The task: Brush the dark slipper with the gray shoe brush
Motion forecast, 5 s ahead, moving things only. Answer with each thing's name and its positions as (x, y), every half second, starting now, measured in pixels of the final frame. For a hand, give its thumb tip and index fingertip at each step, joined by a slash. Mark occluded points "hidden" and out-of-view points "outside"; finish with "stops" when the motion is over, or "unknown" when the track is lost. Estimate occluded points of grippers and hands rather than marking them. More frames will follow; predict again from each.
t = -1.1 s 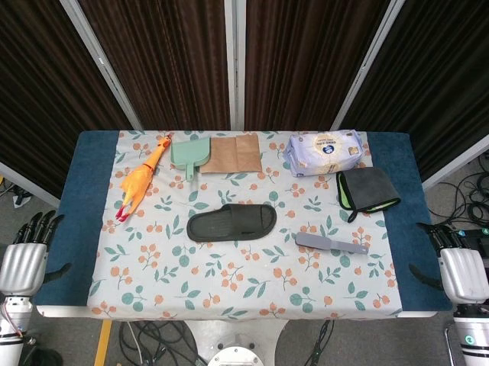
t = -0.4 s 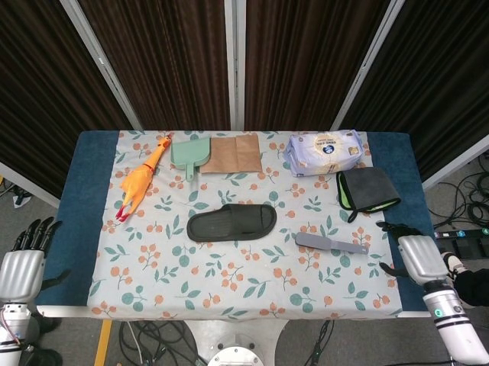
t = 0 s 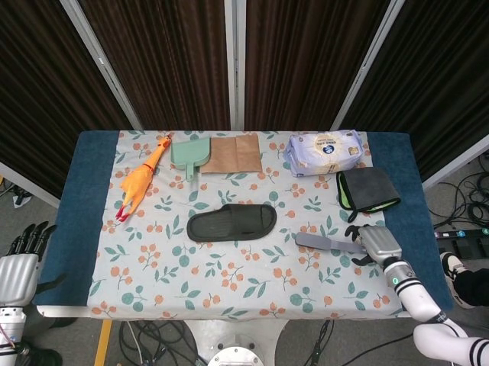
gray shoe brush: (331, 244) (331, 244) (329, 245) (327, 242) (325, 227) (312, 210) (293, 207) (282, 215) (267, 220) (270, 219) (271, 222)
left robot hand: (66, 275)/(56, 226) (61, 275)/(51, 226) (58, 275)/(47, 226) (58, 273)/(46, 224) (81, 256)/(75, 208) (135, 236)/(143, 190) (189, 233)/(212, 194) (202, 232)/(225, 203) (206, 232)/(229, 211) stops
right robot hand: (352, 260)/(345, 235) (340, 262)/(335, 241) (331, 261)/(332, 243) (326, 253)/(330, 240) (326, 235)/(329, 224) (316, 218)/(316, 205) (297, 213)/(295, 201) (286, 220)/(283, 209) (274, 226)/(268, 213) (277, 225)/(269, 212) (278, 228)/(270, 215)

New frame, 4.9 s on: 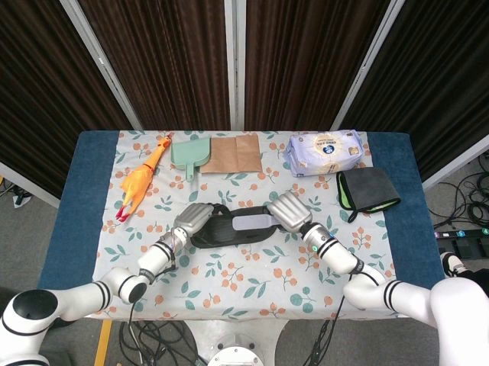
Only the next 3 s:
gray shoe brush: (268, 220) (280, 230) (283, 213) (284, 216) (272, 221) (300, 217) (320, 225)
left robot hand: (206, 232)/(230, 215) (204, 230)/(228, 213) (205, 230)/(228, 213) (205, 230)/(228, 213) (205, 230)/(228, 213) (206, 228)/(229, 213) (201, 227)/(223, 190)
right robot hand: (276, 226)/(268, 213) (288, 234)/(280, 223) (288, 220)/(284, 207) (288, 222)/(284, 210) (277, 228)/(272, 214) (306, 224)/(302, 211) (322, 231)/(319, 218)

